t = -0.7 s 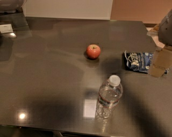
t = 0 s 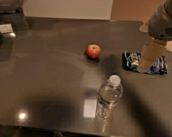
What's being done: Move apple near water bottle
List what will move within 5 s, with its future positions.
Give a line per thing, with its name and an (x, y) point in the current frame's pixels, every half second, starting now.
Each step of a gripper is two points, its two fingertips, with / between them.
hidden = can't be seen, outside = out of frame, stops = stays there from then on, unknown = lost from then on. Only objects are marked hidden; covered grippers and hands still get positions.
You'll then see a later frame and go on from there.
red apple: (93, 52) (93, 52) (93, 52) (93, 52) (93, 52) (93, 52) (93, 52) (94, 51) (99, 54) (106, 60) (114, 68)
robot gripper: (140, 29)/(141, 71) (128, 29)/(128, 67) (117, 29)/(115, 62) (108, 31)/(105, 59) (103, 35)/(101, 60) (99, 40)/(97, 62) (94, 48)/(94, 59) (95, 48)/(96, 59) (100, 50)/(102, 62) (105, 54)/(111, 69) (110, 61)/(122, 77)

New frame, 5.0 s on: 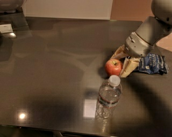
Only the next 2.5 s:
red apple: (114, 68) (115, 75) (115, 79) (114, 83) (113, 87) (112, 87)
robot gripper: (110, 61)/(122, 77) (110, 67)/(124, 84) (109, 71)/(124, 89) (108, 74)/(123, 93) (106, 78)/(123, 97) (103, 71)/(131, 103)

